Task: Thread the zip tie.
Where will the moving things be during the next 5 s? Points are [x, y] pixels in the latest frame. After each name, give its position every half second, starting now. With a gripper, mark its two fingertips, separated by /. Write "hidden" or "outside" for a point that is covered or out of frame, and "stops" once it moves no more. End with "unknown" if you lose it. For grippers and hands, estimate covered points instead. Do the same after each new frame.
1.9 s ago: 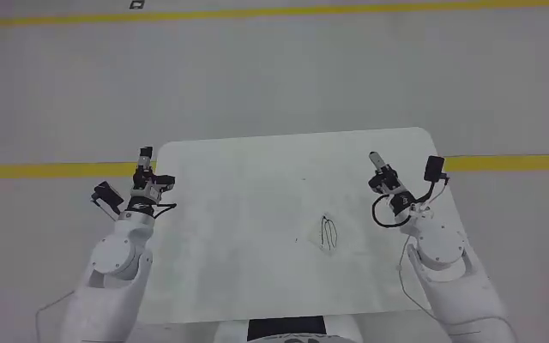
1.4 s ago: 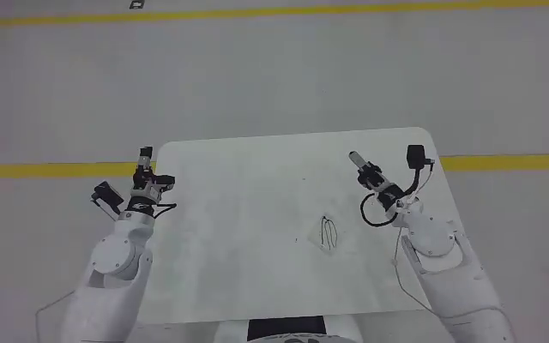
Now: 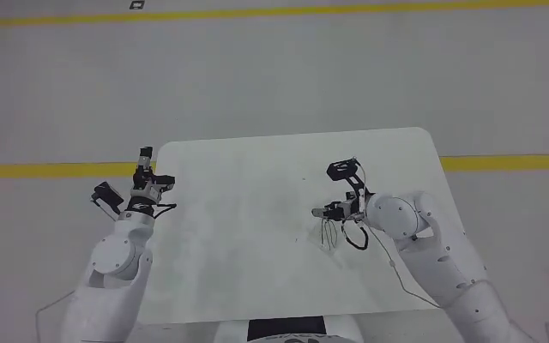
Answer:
robot's right gripper: [310, 213]/[349, 201] [296, 242]/[332, 218] [291, 252]/[326, 225] [294, 245]/[334, 224] [293, 248]/[334, 229] [293, 246]/[333, 227] [299, 239]/[334, 225] [309, 235]/[325, 228] [317, 237]/[324, 234] stops

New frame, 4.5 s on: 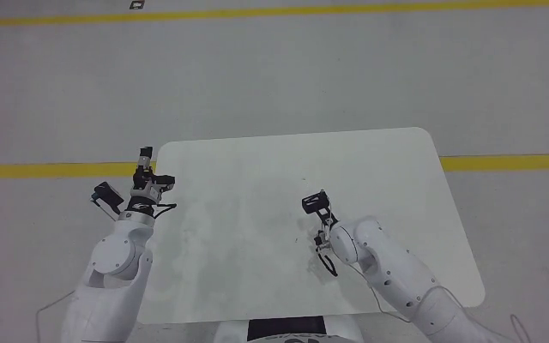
black zip tie: [323, 232] [323, 232] [323, 232] [323, 232] [320, 230] [316, 228] [312, 223] [309, 218] [291, 200] [284, 188] [282, 178]
robot's right gripper: [317, 237]/[327, 233] [317, 235]/[323, 233] [318, 234]/[322, 232] [320, 234]/[321, 234] [319, 231]/[319, 231] [317, 231]/[318, 231] [310, 225]/[311, 225] [310, 221]/[311, 221] [285, 194]/[285, 194] [284, 193]/[284, 194] [281, 176]/[282, 176]

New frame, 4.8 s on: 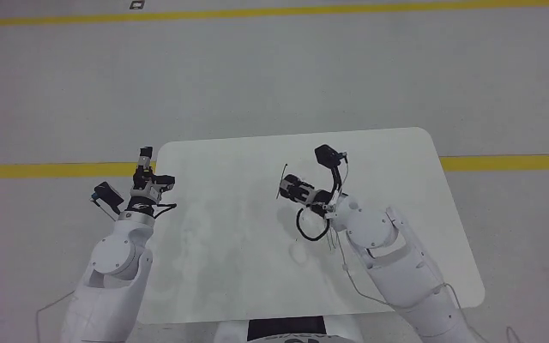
black zip tie: [281, 181] [281, 174] [277, 172] [273, 170] [270, 169] [265, 174] [267, 177] [268, 178] [267, 180] [267, 181] [267, 184]
robot's left gripper: [166, 178]/[146, 148] [170, 179]/[150, 148] [195, 192]/[185, 165] [218, 196]/[203, 170] [226, 196]/[209, 172] [248, 196]/[232, 172] [252, 197]/[237, 175] [253, 198]/[241, 177] [254, 199]/[243, 179] [256, 197]/[251, 185] [257, 197]/[255, 191]
robot's right gripper: [280, 182]/[281, 182] [281, 174]/[282, 174] [277, 173]/[277, 173] [269, 174]/[269, 174] [269, 169]/[269, 170] [262, 176]/[262, 176] [266, 178]/[266, 178] [267, 179]/[267, 179] [266, 180]/[266, 180] [266, 183]/[266, 183] [267, 185]/[267, 186]

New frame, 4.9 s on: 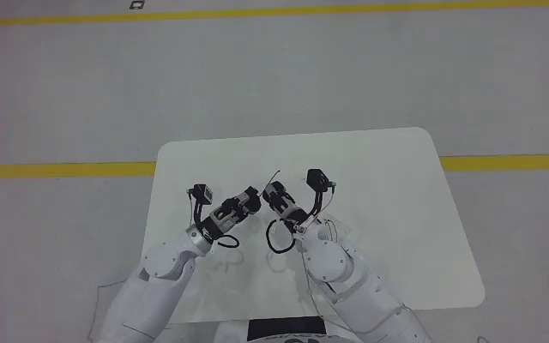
black zip tie: [268, 184] [266, 186] [265, 188] [263, 190] [263, 198] [263, 208] [265, 225] [271, 236] [275, 238] stops
robot's left gripper: [257, 197]/[255, 189] [257, 197]/[256, 193] [257, 197]/[257, 196] [255, 199]/[255, 199] [247, 202]/[247, 201] [251, 220]/[251, 220] [248, 228]/[248, 228] [256, 241]/[256, 241] stops
robot's right gripper: [267, 185]/[267, 185] [265, 187]/[265, 187] [265, 187]/[266, 187] [262, 179]/[281, 195] [264, 179]/[287, 197] [283, 181]/[296, 206] [286, 191]/[300, 217] [315, 190]/[316, 223] [317, 201]/[319, 235] [313, 213]/[311, 243] [309, 219]/[304, 239]

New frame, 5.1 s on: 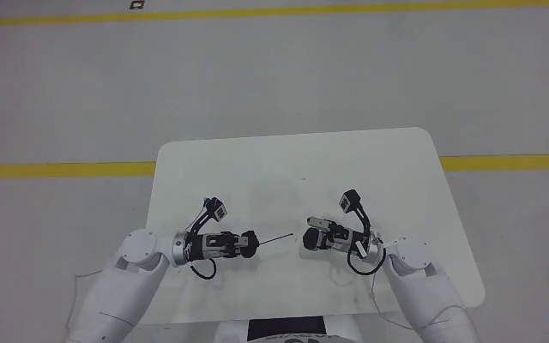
robot's left gripper: [258, 243]/[258, 243] [258, 243]/[258, 243] [258, 243]/[258, 243] [258, 243]/[258, 243] [258, 243]/[258, 243] [258, 243]/[258, 243] [258, 243]/[258, 243] [258, 243]/[258, 243] [255, 251]/[252, 234] [264, 252]/[259, 236] [270, 249]/[265, 234]
robot's right gripper: [309, 219]/[304, 239] [307, 216]/[297, 231] [304, 218]/[292, 236] [297, 221]/[289, 231] [291, 229]/[288, 233] [288, 235]/[286, 238] [289, 234]/[288, 236] [288, 235]/[288, 235] [291, 229]/[291, 230] [292, 225]/[292, 225] [287, 227]/[287, 227]

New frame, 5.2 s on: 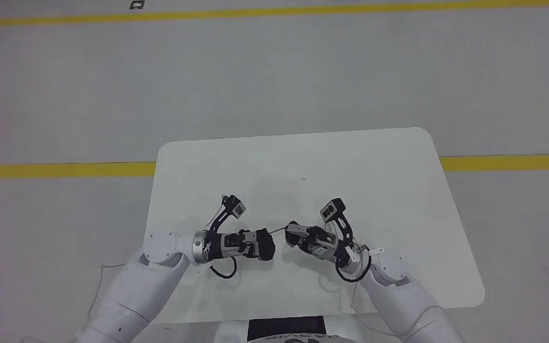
black zip tie: [274, 232] [272, 232] [269, 235] [268, 236] [269, 233] [267, 232] [264, 235] [261, 237] [256, 238] [252, 236] [248, 218]
robot's left gripper: [274, 249]/[266, 234] [276, 248]/[269, 233] [279, 245]/[275, 236] [277, 241]/[276, 238] [276, 236]/[274, 232] [274, 234]/[273, 233] [272, 235]/[271, 233] [271, 236]/[271, 236] [264, 236]/[264, 236] [265, 237]/[264, 237] [259, 216]/[259, 216]
robot's right gripper: [285, 227]/[285, 228] [282, 227]/[282, 228] [279, 232]/[279, 232] [276, 236]/[276, 236] [279, 229]/[279, 230] [275, 231]/[275, 232] [273, 233]/[272, 234] [274, 231]/[271, 236] [297, 215]/[280, 237] stops

